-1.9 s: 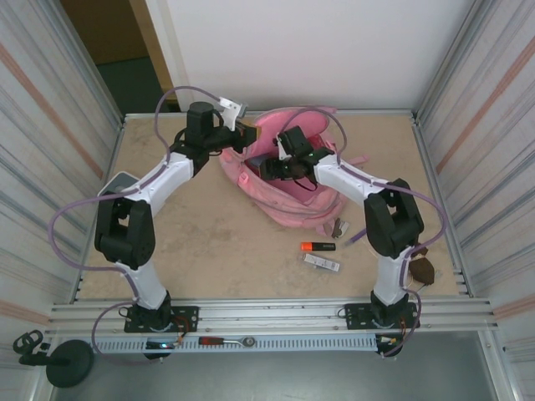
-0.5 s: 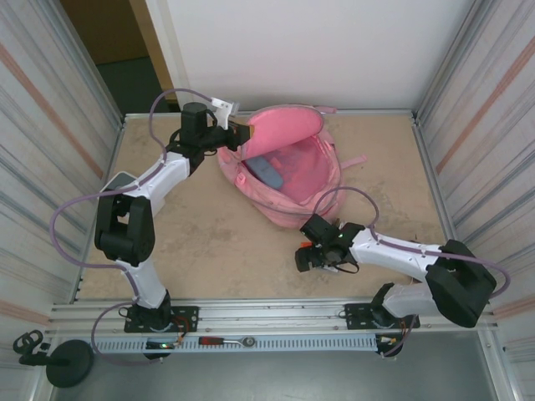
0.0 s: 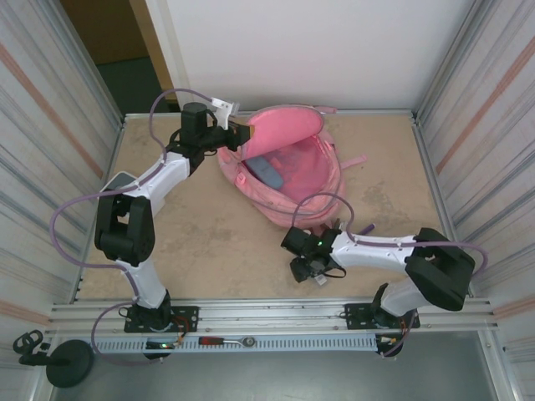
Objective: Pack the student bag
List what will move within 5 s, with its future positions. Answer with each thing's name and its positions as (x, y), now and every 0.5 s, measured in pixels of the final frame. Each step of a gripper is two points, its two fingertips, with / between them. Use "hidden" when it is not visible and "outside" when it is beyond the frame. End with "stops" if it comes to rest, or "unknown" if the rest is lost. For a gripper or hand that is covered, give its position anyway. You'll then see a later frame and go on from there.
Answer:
pink backpack: (283, 167) (283, 167) (283, 168) (284, 168) (283, 170) (285, 167) (287, 165) (287, 163) (285, 160) (283, 157) (284, 152)
small clear case with white label: (313, 267) (285, 259) (292, 175) (290, 171) (289, 170) (288, 167) (286, 163) (285, 160) hidden hidden hidden
robot's left gripper: (251, 128)/(252, 129) (251, 128)/(252, 129) (252, 129)/(253, 130) (253, 129)/(255, 130) (254, 133)/(255, 134) (255, 135)/(256, 136) (254, 146)/(256, 147) (279, 178)/(288, 189) (238, 159)/(246, 177) (235, 168)/(237, 184) (247, 171)/(247, 172)
robot's right gripper: (300, 272)/(316, 264) (277, 261)/(287, 255) (285, 175)/(296, 175) (281, 163)/(300, 163) (288, 193)/(296, 192) (285, 176)/(292, 176) (319, 177)/(336, 180) (328, 158)/(335, 161) (332, 169)/(347, 176) (322, 174)/(335, 179) (329, 158)/(339, 161)

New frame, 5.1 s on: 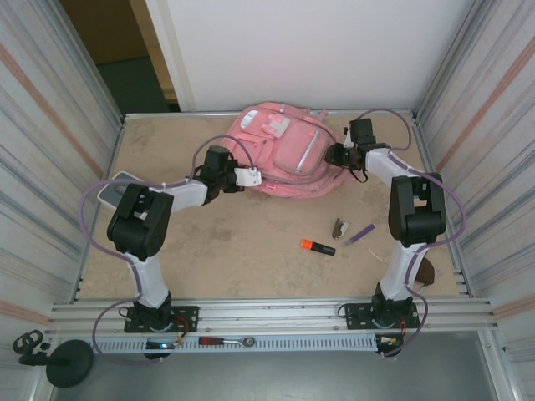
pink backpack: (284, 151) (275, 163) (271, 169) stops
robot's left gripper: (248, 172)/(248, 173) (263, 201)/(263, 201) (263, 194)/(265, 207) (258, 196)/(259, 205) (256, 196)/(257, 197) (256, 197)/(256, 198) (256, 197)/(257, 198) (256, 197)/(257, 198) (257, 197)/(257, 198) (256, 197)/(256, 198) (252, 198)/(252, 198)
robot's right gripper: (329, 157)/(339, 160) (317, 147)/(329, 150) (321, 155)/(336, 157) (314, 181)/(330, 182) (281, 207)/(293, 203) (271, 206)/(281, 202) (274, 199)/(284, 196) (282, 197)/(284, 196) (289, 196)/(290, 196) (308, 195)/(308, 195) (308, 197)/(315, 196)

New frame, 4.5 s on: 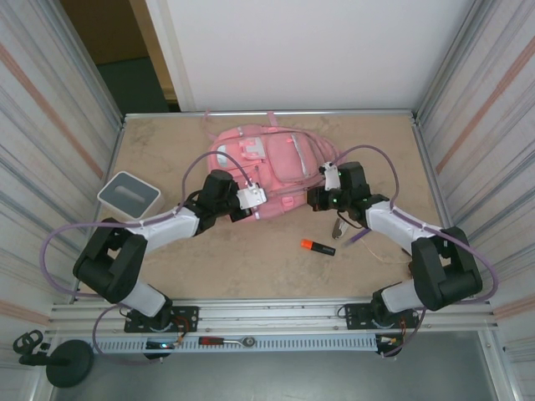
pink backpack: (271, 170) (271, 170) (272, 170) (273, 170) (273, 170) (272, 171) (270, 171) (267, 171) (264, 171) (259, 173) (253, 175)
robot's left gripper: (255, 197)/(256, 198) (252, 198)/(252, 198) (252, 198)/(252, 198) (251, 198)/(252, 198) (251, 198)/(252, 198) (251, 197)/(251, 198) (246, 194)/(246, 194) (228, 182)/(234, 194) (276, 187)/(279, 207) (270, 194)/(270, 196) (243, 184)/(246, 197)
robot's right gripper: (308, 195)/(308, 195) (308, 197)/(315, 196) (304, 203)/(317, 198) (303, 195)/(311, 191) (306, 195)/(314, 191) (312, 193)/(312, 193) (320, 192)/(321, 192) (310, 197)/(310, 197) (303, 203)/(303, 203) (310, 203)/(310, 203) (301, 197)/(301, 197)

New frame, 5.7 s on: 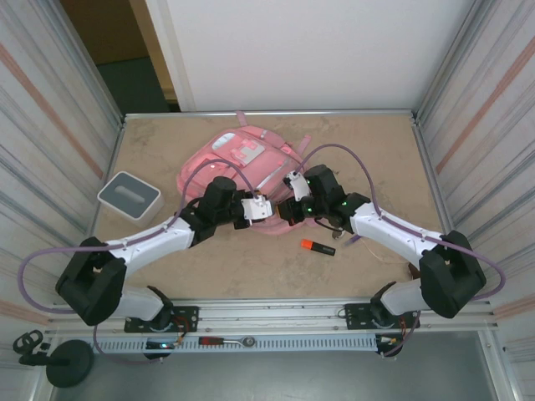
pink backpack: (244, 179) (242, 181) (240, 183) (238, 186) (236, 188) (236, 190) (236, 191) (235, 193) (236, 193) (242, 191) (263, 180)
robot's left gripper: (263, 198)/(265, 210) (244, 204)/(245, 205) (231, 192)/(239, 210) (254, 199)/(257, 211) (234, 203)/(235, 205) (247, 198)/(253, 217) (259, 204)/(259, 204) (243, 209)/(243, 211) (243, 210)/(243, 211) (244, 212)/(244, 213) (240, 190)/(244, 197)
robot's right gripper: (277, 209)/(277, 209) (296, 196)/(296, 196) (289, 195)/(289, 195) (271, 205)/(271, 205) (287, 194)/(287, 194) (284, 196)/(284, 196) (285, 197)/(285, 197) (284, 182)/(284, 182) (297, 167)/(311, 170) (289, 167)/(290, 168) (321, 179)/(321, 179)

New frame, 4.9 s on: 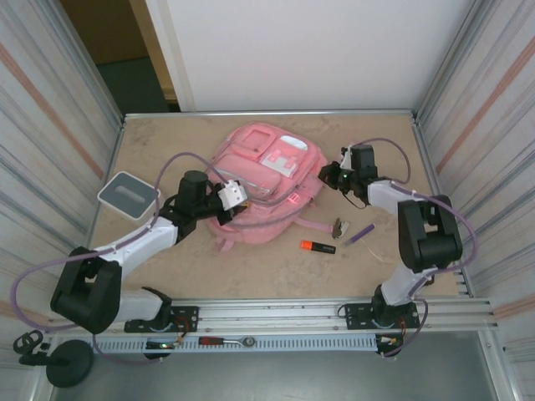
robot's left gripper: (247, 197)/(248, 201) (205, 172)/(223, 180) (222, 182)/(246, 189) (230, 186)/(258, 196) (231, 187)/(259, 196) (222, 190)/(250, 198) (229, 192)/(247, 196) (234, 195)/(241, 197) (236, 197)/(237, 197) (229, 199)/(230, 199) (231, 194)/(245, 198)
robot's right gripper: (319, 174)/(319, 174) (297, 204)/(303, 205) (281, 187)/(294, 185) (288, 186)/(302, 187) (291, 192)/(306, 194) (300, 194)/(314, 196) (299, 195)/(314, 197) (298, 193)/(313, 196) (299, 193)/(314, 195) (306, 192)/(321, 195) (303, 193)/(320, 195)

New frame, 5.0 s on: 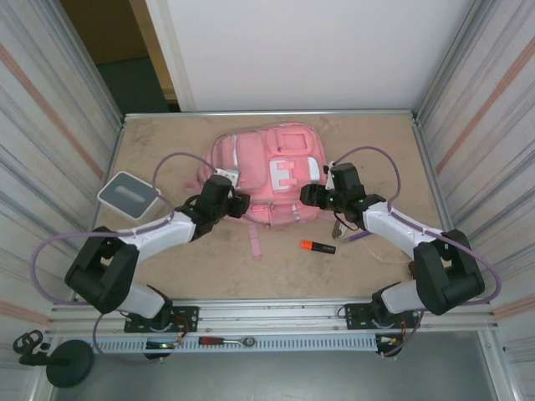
pink backpack: (265, 174) (265, 174) (265, 174) (265, 174) (267, 174) (271, 175) (273, 175) (279, 175) (283, 175) (283, 175) (254, 178)
robot's left gripper: (231, 194)/(245, 197) (228, 194)/(243, 196) (231, 199)/(238, 200) (232, 203)/(237, 203) (234, 205)/(234, 205) (246, 206)/(246, 206) (253, 206)/(253, 206) (246, 202)/(246, 203) (256, 202)/(257, 203) (255, 205)/(255, 205) (244, 213)/(244, 213)
robot's right gripper: (304, 193)/(320, 195) (304, 193)/(320, 195) (304, 195)/(321, 197) (306, 194)/(323, 196) (296, 195)/(312, 196) (256, 190)/(270, 194) (273, 187)/(276, 189) (288, 183)/(288, 183) (299, 176)/(308, 180) (284, 185)/(290, 188) (272, 185)/(273, 185)

